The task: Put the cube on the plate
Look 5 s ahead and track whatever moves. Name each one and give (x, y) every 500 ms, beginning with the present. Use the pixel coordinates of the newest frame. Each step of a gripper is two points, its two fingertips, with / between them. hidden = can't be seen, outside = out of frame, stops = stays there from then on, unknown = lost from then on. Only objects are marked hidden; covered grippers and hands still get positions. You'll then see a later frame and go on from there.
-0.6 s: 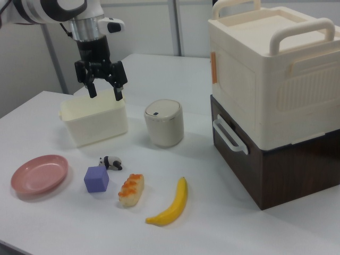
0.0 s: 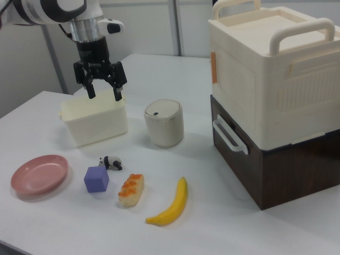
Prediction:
gripper: (119, 100)/(95, 99) (118, 100)/(93, 99) (113, 103)/(89, 102) (107, 110)/(83, 109) (103, 117)/(78, 116) (101, 120)/(76, 119) (100, 129)/(76, 128) (99, 144)/(75, 144) (101, 161)/(78, 160) (104, 168)/(80, 169) (105, 170)/(84, 172)

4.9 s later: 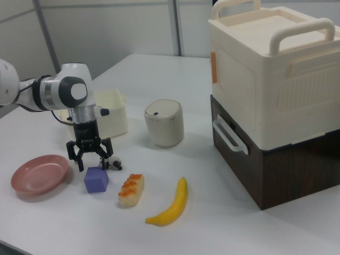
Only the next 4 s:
purple cube: (97, 179) (96, 179) (96, 180) (81, 172) (61, 163) (48, 164) (42, 168) stops
gripper: (105, 170)/(83, 171) (108, 170)/(84, 173) (108, 173)/(86, 176) (105, 174)/(91, 175) (80, 155)/(66, 158) (46, 157)/(32, 160) (50, 153)/(26, 158) (76, 132)/(56, 133) (111, 108)/(92, 106)

